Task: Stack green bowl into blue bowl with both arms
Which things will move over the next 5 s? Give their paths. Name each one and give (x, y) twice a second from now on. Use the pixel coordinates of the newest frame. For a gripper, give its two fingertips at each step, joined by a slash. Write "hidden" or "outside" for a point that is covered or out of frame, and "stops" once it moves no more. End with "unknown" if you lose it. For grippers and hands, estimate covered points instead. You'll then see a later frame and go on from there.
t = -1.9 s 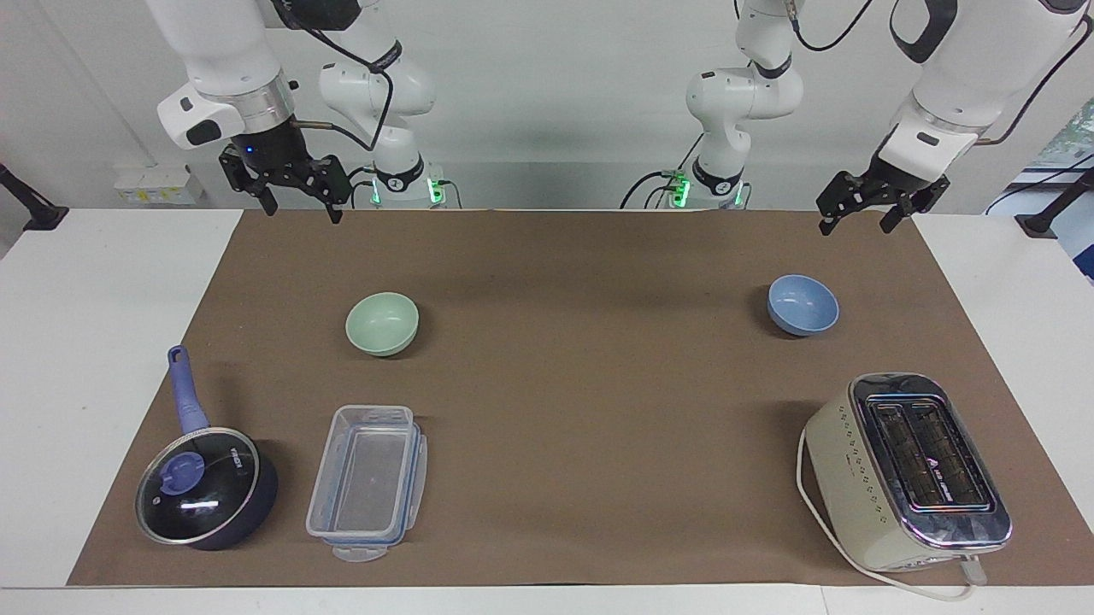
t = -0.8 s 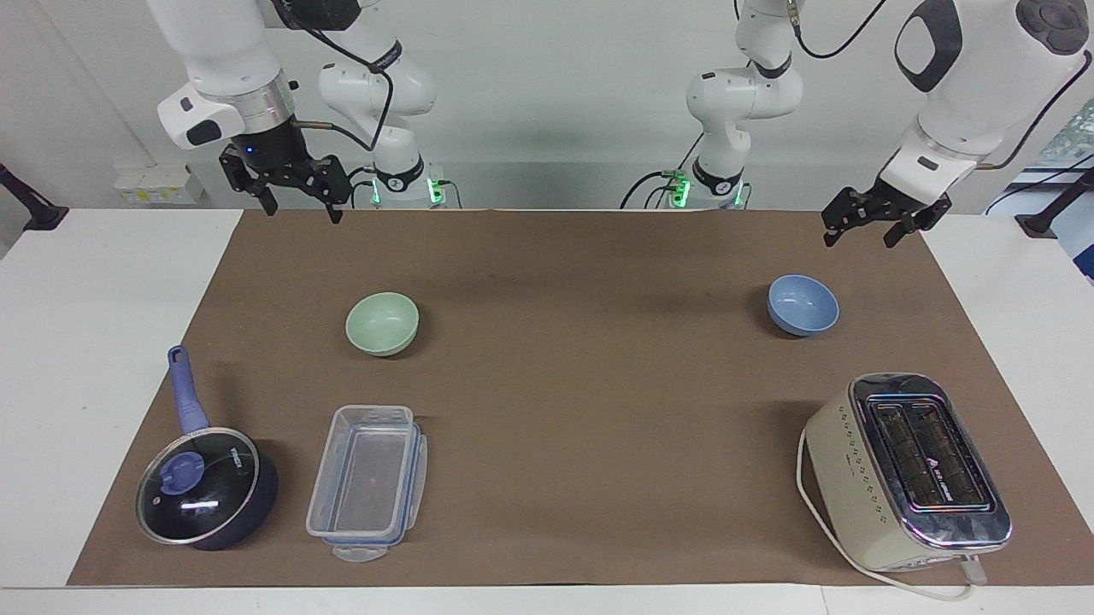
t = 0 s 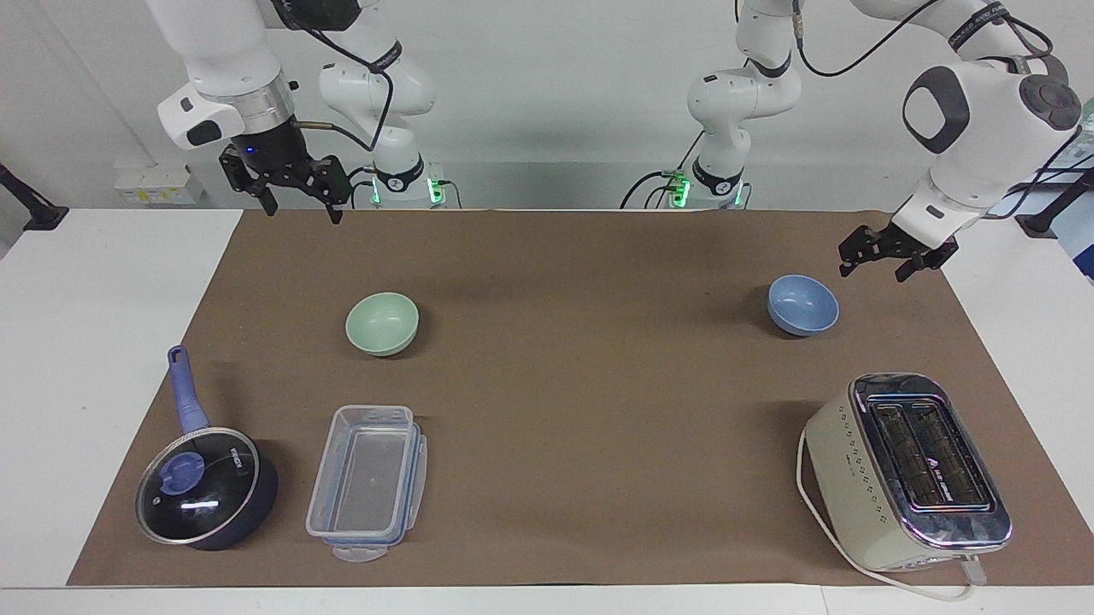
blue bowl: (803, 306) (803, 306) (803, 306) (803, 306) (794, 301) (790, 299) (798, 292) (809, 282) (785, 284) (739, 285) (667, 283)
robot's left gripper: (843, 273)/(894, 278) (830, 286)/(877, 290) (814, 296)/(857, 300) (801, 300)/(841, 304) (807, 305)/(816, 306) (810, 305)/(814, 305) (816, 299)/(819, 299) (833, 288)/(836, 288) (819, 289)/(822, 289) (769, 291)/(772, 292) (687, 289)/(690, 289)

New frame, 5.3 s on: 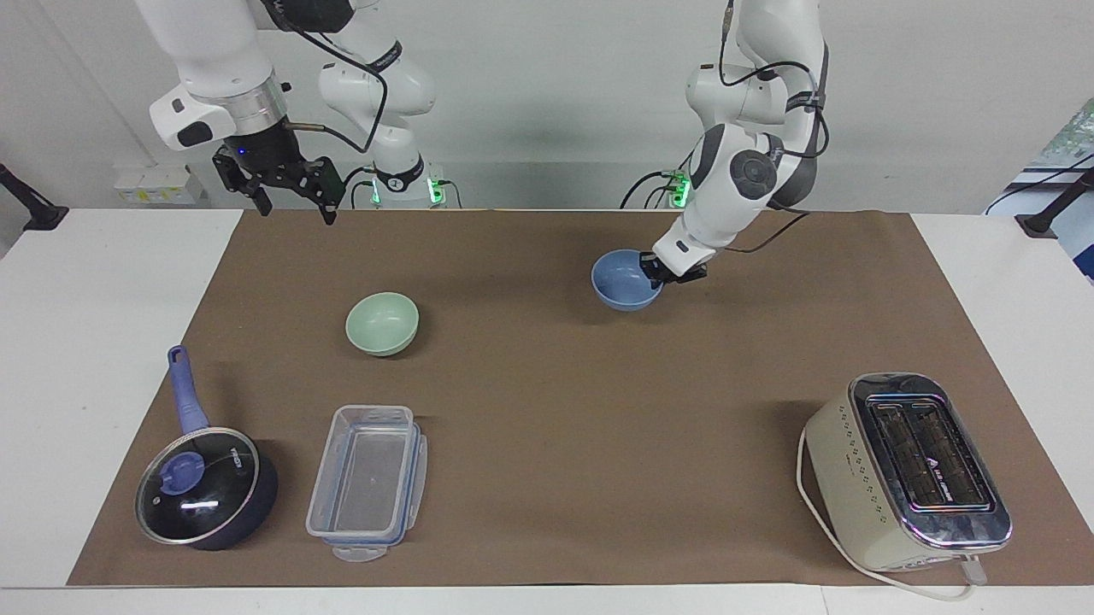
blue bowl: (626, 280) (603, 284) (600, 292) stops
robot's left gripper: (651, 286)/(653, 286) (621, 288)/(624, 289) (618, 295)/(630, 296) (626, 300)/(665, 303) (691, 299)/(734, 300) (765, 288)/(816, 286) (819, 260)/(874, 258) (825, 228)/(883, 226) stops
robot's right gripper: (270, 212)/(330, 220) (270, 212)/(330, 221) (270, 212)/(330, 221) (270, 212)/(330, 221) (261, 226)/(321, 233) (272, 256)/(328, 262) (300, 288)/(350, 292) (317, 305)/(364, 308) (324, 322)/(368, 325) (326, 323)/(370, 325) (333, 323)/(368, 325)

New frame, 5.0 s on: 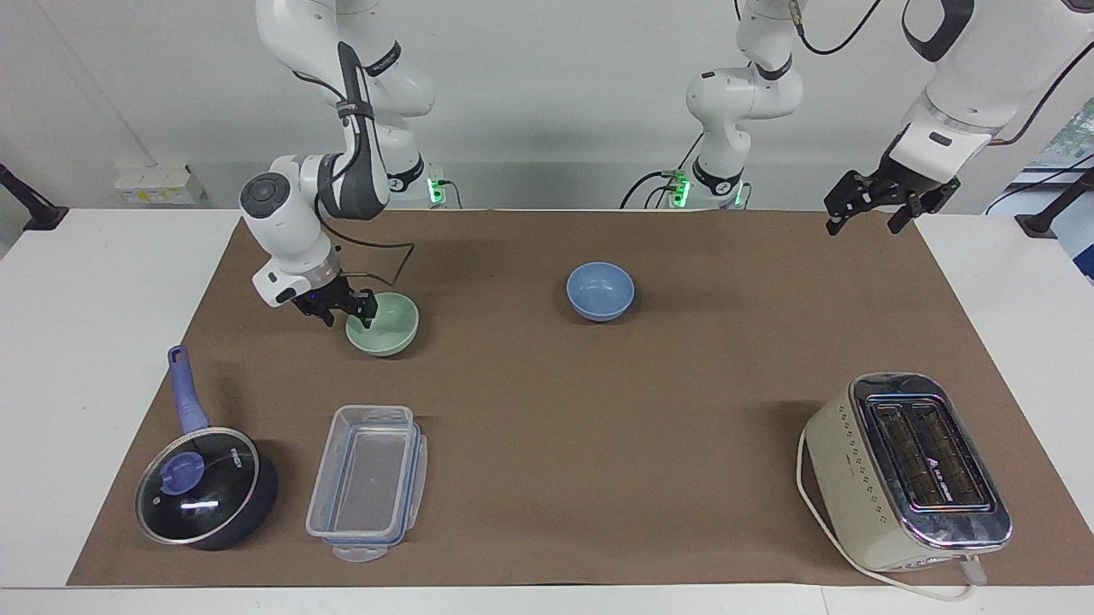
green bowl: (381, 323) (384, 322) (412, 310) (496, 277) (575, 262) (604, 268) (603, 281) stops
robot's right gripper: (332, 323)/(369, 325) (347, 326)/(355, 326) (373, 311)/(375, 311) (461, 281)/(463, 281) (540, 266)/(542, 266) (570, 273)/(572, 272) (569, 284)/(571, 283) (567, 285)/(569, 285) (565, 286)/(572, 285) (552, 288)/(576, 285) (446, 290)/(494, 293)

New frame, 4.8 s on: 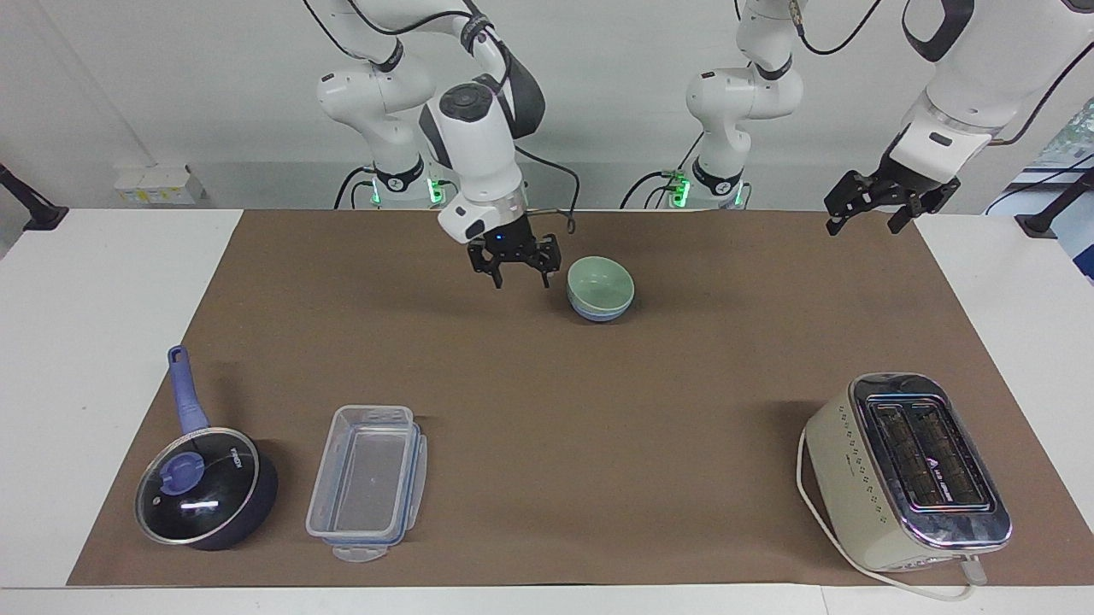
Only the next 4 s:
robot's right gripper: (502, 286)/(544, 285) (385, 293)/(432, 299) (285, 229)/(339, 242) (254, 202)/(315, 214) (261, 208)/(322, 219) stops

